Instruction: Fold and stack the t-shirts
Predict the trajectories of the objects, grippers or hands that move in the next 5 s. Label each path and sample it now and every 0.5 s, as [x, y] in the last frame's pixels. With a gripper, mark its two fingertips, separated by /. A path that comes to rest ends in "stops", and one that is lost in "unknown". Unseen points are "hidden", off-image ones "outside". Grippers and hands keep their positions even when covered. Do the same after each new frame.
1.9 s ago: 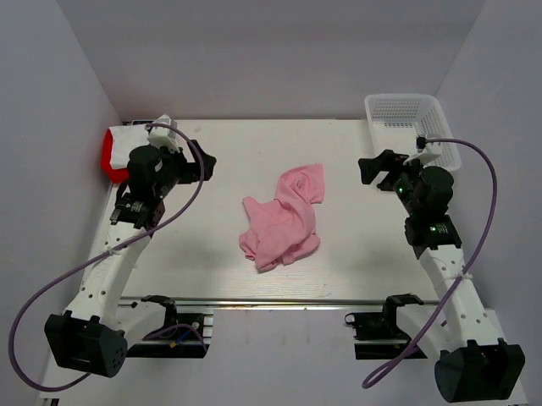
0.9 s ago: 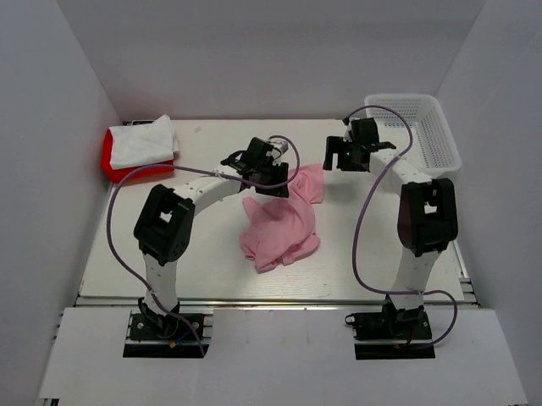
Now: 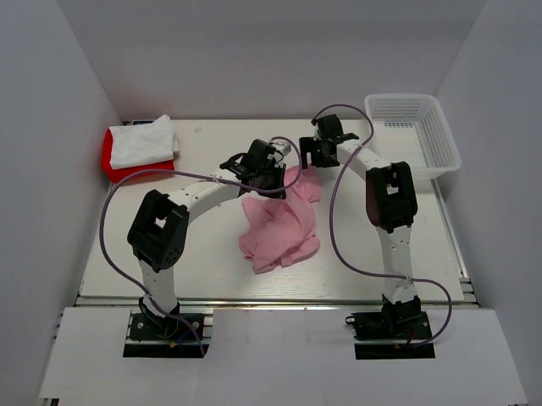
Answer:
pink t-shirt: [282, 221] [280, 218] [281, 220] [282, 221] [284, 219] [286, 195] [296, 146] [330, 146] [316, 186] [289, 233] [290, 233]
robot's left gripper: [285, 197]/[285, 197] [284, 194]/[284, 194] [254, 209]/[278, 215] [248, 243]/[270, 251] [262, 250]/[262, 250] [251, 184]/[251, 184] [206, 125]/[206, 125] [195, 122]/[195, 122] [215, 131]/[215, 131] [221, 182]/[232, 181] [213, 163]/[239, 160]
robot's right gripper: [303, 167]/[324, 166] [310, 169]/[310, 169] [296, 170]/[308, 168] [283, 169]/[304, 165] [298, 170]/[298, 170] [336, 121]/[336, 121] [412, 80]/[412, 80] [503, 75]/[503, 75] [447, 87]/[447, 87] [349, 152]/[349, 152] [328, 141]/[355, 141]

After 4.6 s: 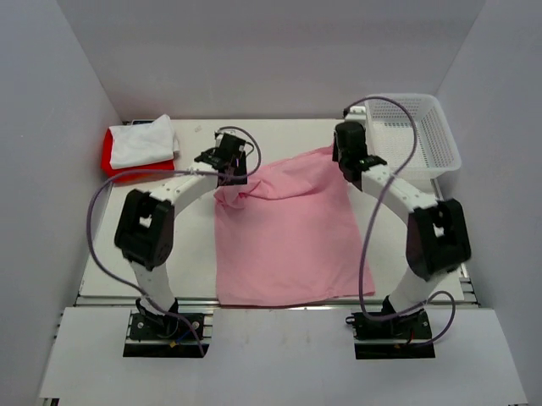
pink t-shirt: [290, 233] [290, 233] [290, 232] [290, 231] [289, 231] [279, 229] [269, 227] [267, 227] [267, 227] [267, 224] [275, 213]
robot's left gripper: [213, 180]/[237, 179] [215, 166]/[241, 164] [252, 193]/[277, 198] [255, 204]/[278, 210] [252, 209]/[276, 212] [238, 237]/[263, 237] [257, 254]/[281, 260] [199, 225]/[228, 218] [174, 213]/[194, 205] [198, 199]/[198, 199] [191, 176]/[191, 176]
robot's right gripper: [341, 149]/[352, 149] [329, 145]/[355, 145] [329, 212]/[354, 214] [317, 244]/[341, 246] [314, 245]/[337, 247] [298, 210]/[321, 212] [289, 182]/[312, 179] [305, 204]/[330, 203] [324, 213]/[350, 216] [328, 200]/[351, 206] [349, 181]/[349, 181]

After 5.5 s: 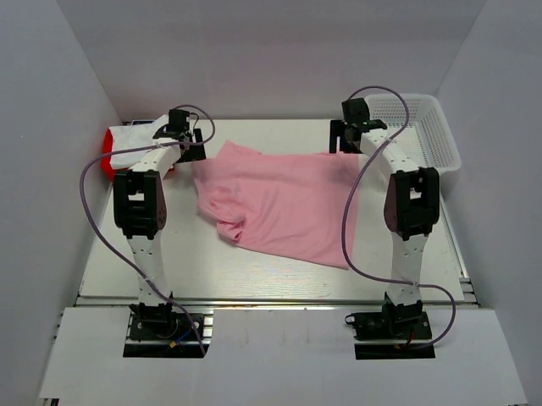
pink t-shirt: [283, 202] [283, 202] [283, 202] [279, 207] [274, 213] [271, 217] [271, 217] [272, 210] [273, 197] [273, 190] [273, 191]
robot's left gripper: [174, 162]/[199, 159] [221, 181]/[247, 183] [230, 213]/[248, 217] [227, 218]/[227, 218] [182, 256]/[192, 253] [176, 255]/[205, 245] [201, 219]/[228, 215] [208, 196]/[232, 192] [211, 179]/[235, 177] [217, 220]/[241, 219] [208, 257]/[234, 252]
robot's right gripper: [336, 151]/[360, 151] [314, 201]/[337, 201] [314, 225]/[336, 228] [315, 226]/[337, 230] [319, 222]/[341, 227] [326, 222]/[350, 226] [331, 213]/[356, 216] [325, 208]/[348, 213] [331, 184]/[354, 188] [325, 206]/[348, 209] [328, 218]/[351, 224]

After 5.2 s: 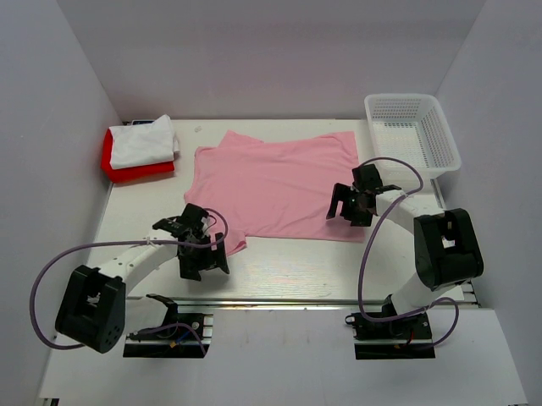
pink t-shirt: [273, 191] [273, 191] [273, 191] [273, 191] [273, 191] [274, 192] [276, 195] [277, 198] [277, 200] [278, 203] [280, 205]
robot's left gripper: [202, 278]/[228, 271] [196, 251]/[223, 243] [195, 268]/[218, 260] [198, 265]/[214, 260] [206, 253]/[206, 253] [204, 257]/[204, 257] [204, 257]/[204, 257] [202, 265]/[214, 260] [210, 262]/[210, 262] [209, 274]/[209, 274] [223, 232]/[223, 232]
robot's right gripper: [328, 217]/[351, 223] [332, 202]/[356, 206] [345, 217]/[369, 225] [349, 219]/[374, 228] [351, 222]/[376, 231] [348, 235]/[371, 245] [360, 239]/[360, 239] [361, 245]/[361, 245] [360, 245]/[360, 245] [363, 252]/[363, 252] [359, 243]/[359, 243]

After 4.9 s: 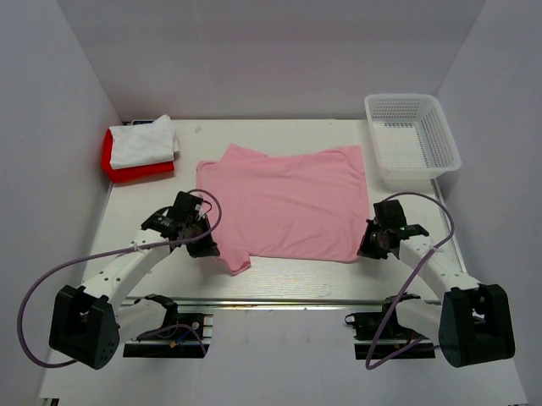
pink t-shirt: [279, 207] [281, 198] [280, 190] [280, 187] [280, 187] [280, 187] [279, 189] [271, 215] [271, 224] stops
robot's left gripper: [219, 253]/[219, 253] [220, 197]/[220, 197] [206, 178]/[206, 178] [207, 175]/[207, 175] [196, 174]/[219, 166] [205, 197]/[227, 189] [206, 213]/[229, 205] [198, 246]/[221, 235] [189, 246]/[213, 233] [186, 202]/[211, 191] [191, 180]/[214, 174]
robot's right gripper: [360, 252]/[360, 252] [358, 219]/[358, 219] [360, 200]/[360, 200] [358, 195]/[358, 195] [342, 181]/[365, 186] [331, 192]/[353, 197] [328, 204]/[349, 210] [322, 224]/[342, 229] [324, 237]/[345, 243] [326, 207]/[348, 212] [334, 182]/[358, 186]

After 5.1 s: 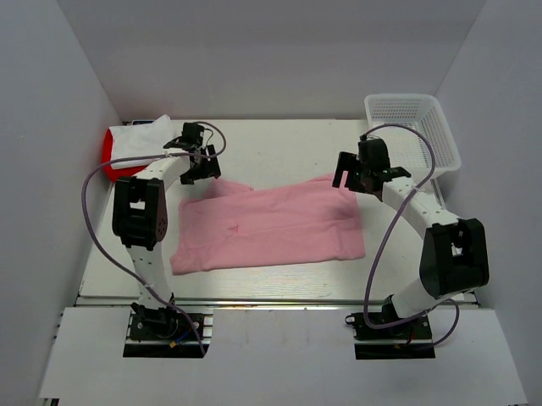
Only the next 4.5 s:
pink t-shirt: [271, 225] [271, 225] [271, 225] [270, 225] [270, 223] [269, 218] [269, 212] [272, 208] [276, 218] [277, 223]
robot's left gripper: [194, 182]/[216, 177] [207, 182]/[217, 180] [218, 177]/[218, 177] [217, 171]/[217, 171] [217, 168]/[217, 168] [217, 155]/[217, 155] [215, 140]/[215, 140] [209, 148]/[209, 148] [206, 191]/[206, 191] [211, 239]/[211, 239]
robot's right gripper: [335, 182]/[359, 187] [337, 187]/[361, 192] [335, 179]/[358, 184] [332, 170]/[355, 175] [339, 170]/[354, 174] [348, 167]/[348, 167] [353, 150]/[353, 150] [354, 158]/[354, 158] [360, 170]/[360, 170] [362, 185]/[362, 185]

